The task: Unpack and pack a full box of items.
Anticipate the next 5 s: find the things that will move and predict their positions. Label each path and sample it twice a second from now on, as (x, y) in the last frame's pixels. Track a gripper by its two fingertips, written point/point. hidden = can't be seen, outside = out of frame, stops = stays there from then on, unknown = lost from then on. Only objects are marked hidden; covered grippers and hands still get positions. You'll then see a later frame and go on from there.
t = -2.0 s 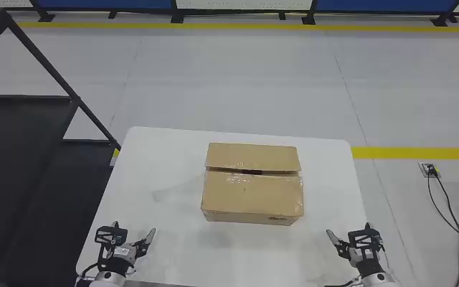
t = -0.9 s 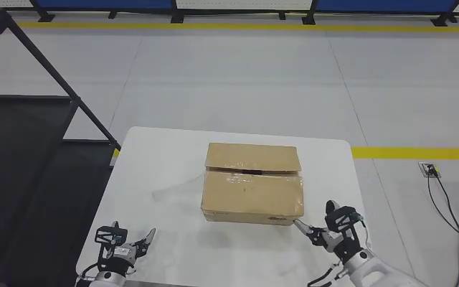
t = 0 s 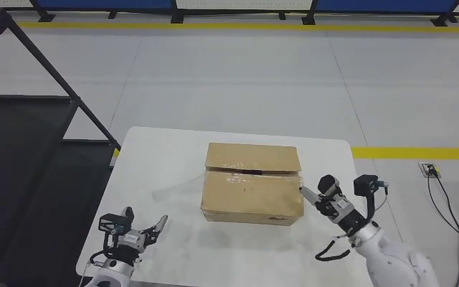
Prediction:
robot's left gripper: (125, 209)/(167, 217) (130, 205)/(171, 215) (144, 193)/(176, 200) (144, 193)/(177, 200) (161, 191)/(193, 206) (180, 206)/(210, 231) stops
robot's right gripper: (298, 191)/(323, 178) (304, 181)/(323, 173) (291, 176)/(305, 172) (306, 198)/(297, 183) (296, 252)/(290, 220) (299, 203)/(291, 201) (290, 183)/(285, 194) (295, 135)/(285, 154) (270, 102)/(286, 123) (259, 103)/(279, 126) (262, 107)/(282, 129)

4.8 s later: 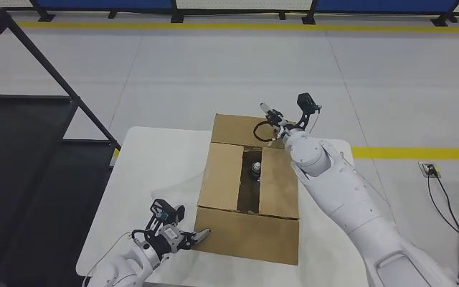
brown cardboard box: (250, 185) (250, 185) (250, 185) (250, 191) (250, 197) stops
robot's left gripper: (180, 206)/(210, 232) (184, 208)/(213, 236) (154, 191)/(190, 200) (170, 189)/(205, 199) (169, 191)/(204, 200) (146, 201)/(182, 206) (139, 203)/(177, 215) (143, 204)/(180, 217) (144, 204)/(182, 218) (163, 209)/(201, 235) (166, 203)/(205, 219)
robot's right gripper: (260, 102)/(280, 125) (265, 107)/(284, 131) (258, 108)/(270, 129) (242, 136)/(255, 150) (244, 138)/(251, 147) (247, 138)/(252, 148) (225, 156)/(238, 166) (231, 160)/(243, 168) (220, 172)/(237, 179) (213, 155)/(220, 166) (200, 159)/(200, 171)

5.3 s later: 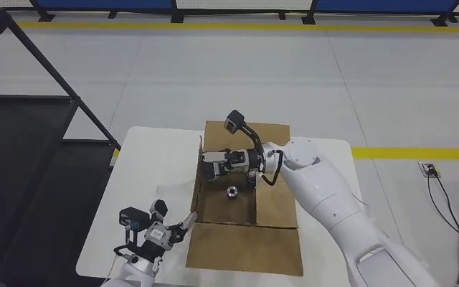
robot's left gripper: (158, 201)/(197, 213) (146, 198)/(183, 204) (140, 196)/(176, 200) (125, 200)/(159, 197) (126, 201)/(162, 199) (130, 203)/(168, 201) (120, 192)/(159, 192) (162, 180)/(205, 202) (219, 182)/(251, 196) (231, 190)/(261, 200) (250, 196)/(275, 202)
robot's right gripper: (205, 157)/(201, 170) (223, 147)/(215, 157) (242, 142)/(229, 152) (247, 143)/(233, 153) (250, 144)/(236, 153) (256, 148)/(241, 156) (253, 148)/(240, 156) (278, 170)/(264, 159) (327, 183)/(308, 168) (340, 181)/(317, 166) (357, 186)/(331, 169)

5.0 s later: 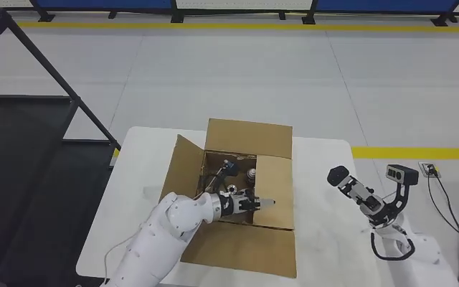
robot's left gripper: (250, 196)/(275, 202) (263, 189)/(288, 202) (294, 185)/(327, 203) (315, 193)/(353, 213) (315, 198)/(354, 218) (316, 189)/(354, 207) (270, 147)/(305, 162) (166, 184)/(186, 202) (158, 184)/(173, 196) (106, 185)/(96, 187) (106, 185)/(96, 187)
robot's right gripper: (357, 186)/(331, 169) (369, 190)/(340, 171) (419, 192)/(378, 173) (452, 194)/(401, 178) (454, 185)/(403, 172) outside/(409, 171) (432, 180)/(388, 161) (343, 186)/(328, 158) (288, 204)/(294, 167) (241, 208)/(268, 176) (243, 200)/(266, 179)

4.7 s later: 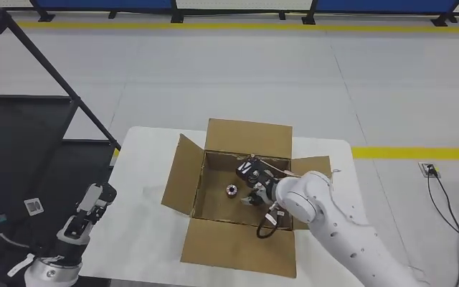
small white bottle: (258, 191) (258, 190) (271, 168) (326, 171) (347, 183) (343, 190) stops
robot's right gripper: (240, 204)/(267, 175) (249, 196)/(261, 185) (259, 174)/(265, 170) (348, 157)/(357, 158) (341, 185)/(349, 185) (330, 189)/(352, 188) (344, 156)/(392, 161) (249, 188)/(285, 163) (231, 191)/(265, 175) (231, 181)/(266, 173) (238, 174)/(255, 171)

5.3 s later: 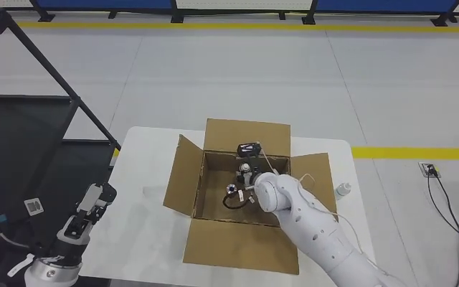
dark spray can: (245, 172) (288, 189) (331, 206) (356, 216) hidden hidden hidden (351, 220) hidden hidden hidden
small metal cylinder: (232, 191) (232, 191) (232, 191) (232, 191) (232, 191) (232, 191) (232, 191) (232, 191) (265, 191) (298, 191) (324, 192)
robot's right gripper: (237, 173)/(246, 171) (267, 164)/(279, 162) (353, 203)/(365, 205) (344, 214)/(355, 216) (333, 216)/(366, 220) (328, 187)/(377, 185) (223, 200)/(255, 174) (215, 203)/(243, 181) (224, 193)/(230, 188) (236, 173)/(242, 170) (335, 202)/(343, 202)

